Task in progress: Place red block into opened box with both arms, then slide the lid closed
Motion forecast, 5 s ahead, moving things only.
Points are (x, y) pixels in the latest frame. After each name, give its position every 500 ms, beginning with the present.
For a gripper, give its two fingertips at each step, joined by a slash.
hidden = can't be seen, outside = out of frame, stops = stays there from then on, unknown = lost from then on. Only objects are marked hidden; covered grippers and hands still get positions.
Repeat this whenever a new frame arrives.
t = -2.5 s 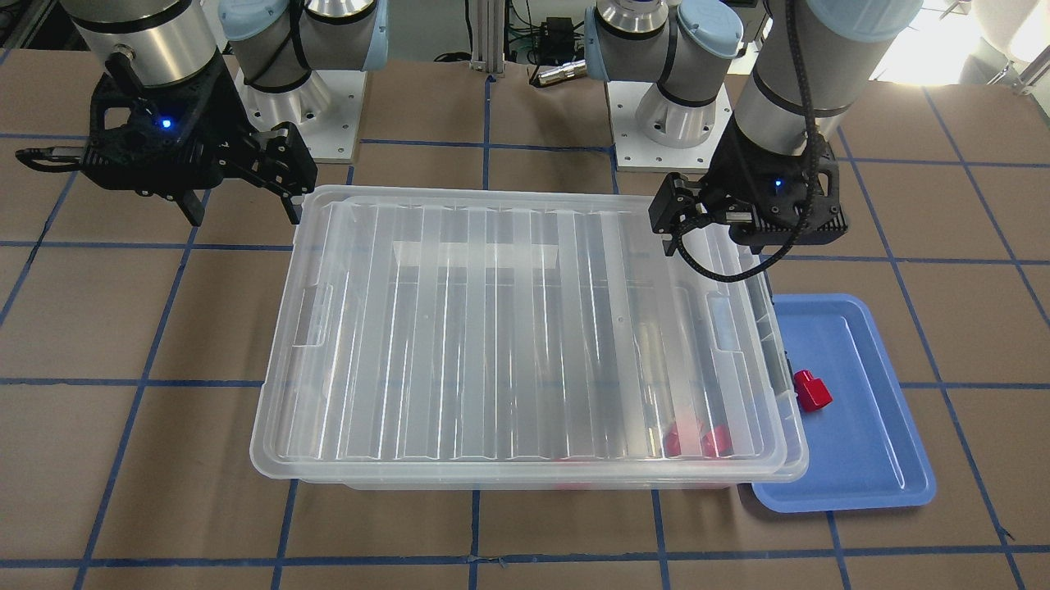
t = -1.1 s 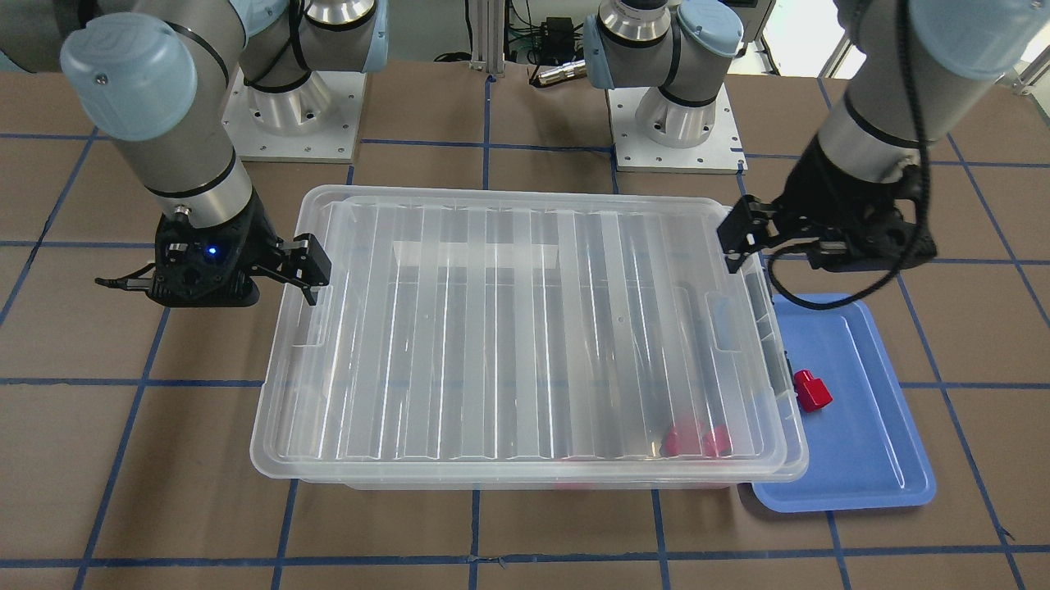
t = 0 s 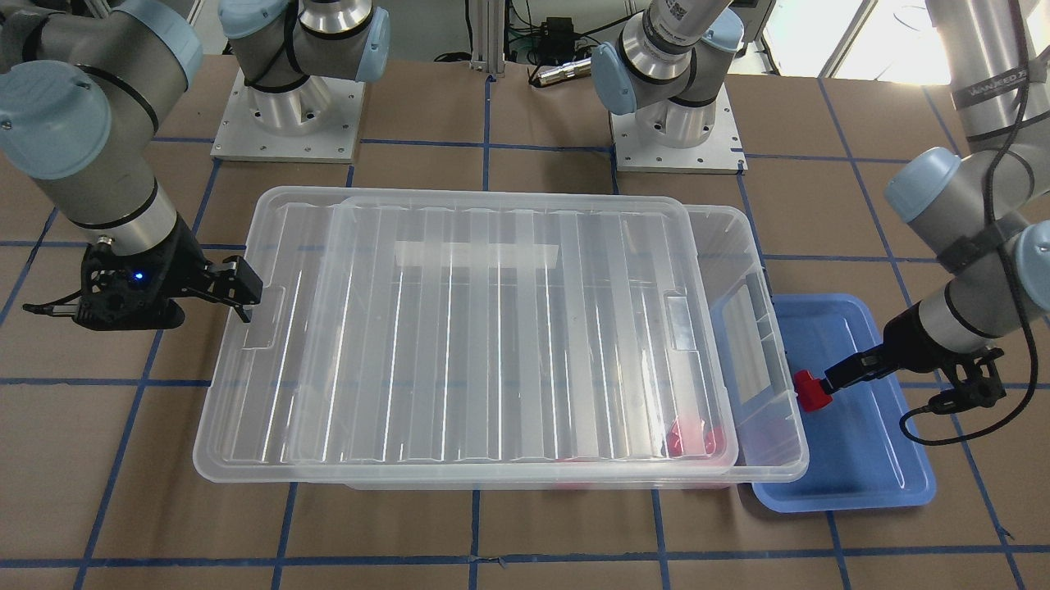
clear plastic lid: (469, 329) (409, 329) (384, 329) (364, 328) stops
red block: (810, 390) (810, 390) (813, 389) (815, 388) (830, 356) (824, 329) (754, 329) (684, 329) (660, 331) (652, 333) (647, 334)
robot's left gripper: (871, 375)/(824, 389) (844, 374)/(802, 393) (833, 376)/(792, 395) (821, 389)/(800, 399) (863, 380)/(846, 387) (809, 320)/(786, 324) (705, 316)/(681, 316) (678, 328)/(656, 329) (667, 328)/(646, 328) (687, 329)/(645, 331) (718, 310)/(655, 313)
robot's right gripper: (247, 316)/(172, 318) (183, 317)/(107, 315) (144, 316)/(69, 309) (133, 313)/(59, 305) (124, 309)/(47, 300) (155, 249)/(66, 244) (256, 215)/(167, 212) (272, 218)/(184, 215) (283, 224)/(194, 224) (291, 217)/(201, 218) (291, 216)/(201, 216)

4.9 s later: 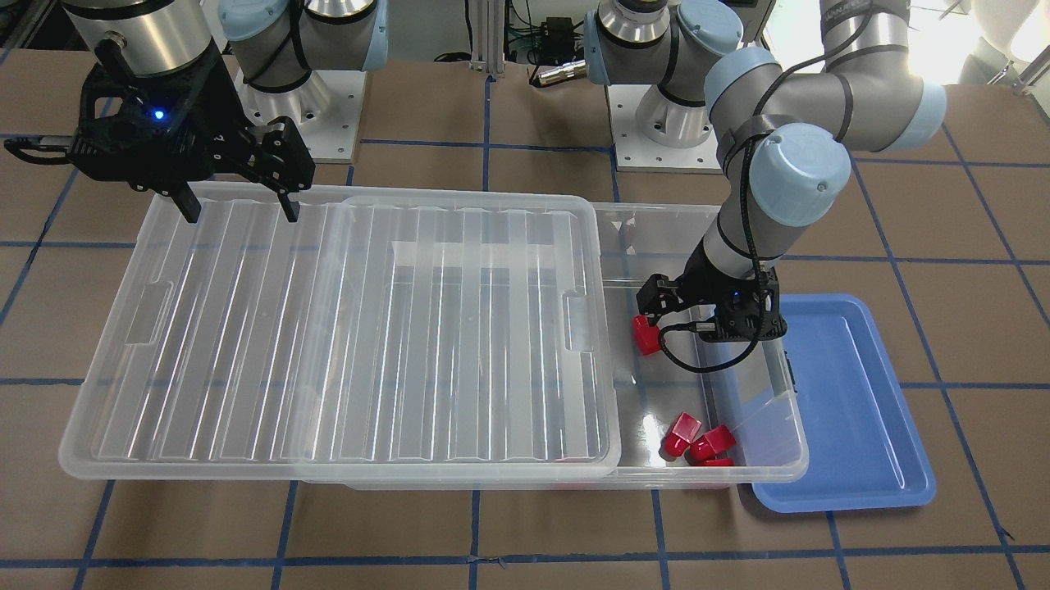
clear plastic lid: (358, 328) (358, 328) (358, 328) (358, 328) (358, 328) (358, 328) (376, 328) (401, 329) (444, 330) (487, 331) (509, 331)
robot's left gripper: (712, 318)/(651, 321) (739, 275)/(670, 279) (751, 234)/(675, 236) (752, 217)/(675, 218) (760, 220)/(681, 218) (763, 212)/(684, 211) (766, 214)/(686, 212) (779, 193)/(696, 194) (777, 163)/(693, 162) (783, 161)/(700, 163) (771, 174)/(689, 173)
robot's right gripper: (291, 216)/(201, 216) (291, 216)/(201, 216) (242, 225)/(147, 227) (67, 242)/outside (100, 273)/(20, 273) (118, 277)/(41, 278) (121, 278)/(45, 278) (160, 281)/(87, 283) (220, 284)/(149, 290) (269, 283)/(198, 290) (271, 285)/(198, 292)

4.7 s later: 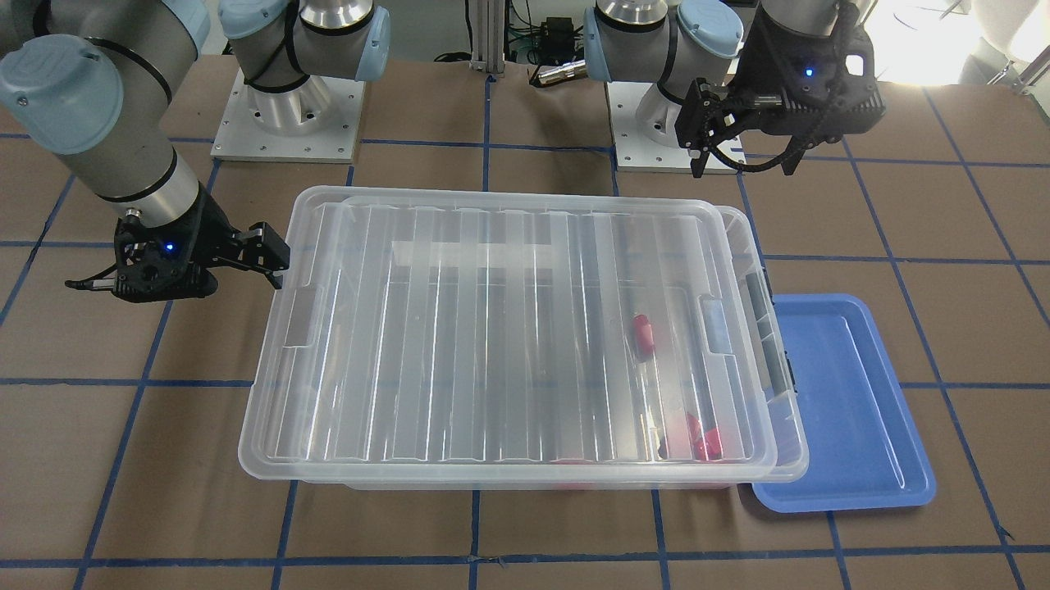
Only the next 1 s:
robot's left gripper: (780, 170)/(698, 172) (761, 184)/(681, 183) (763, 197)/(684, 197)
robot's right gripper: (276, 283)/(206, 290) (246, 275)/(166, 283) (250, 211)/(161, 212)

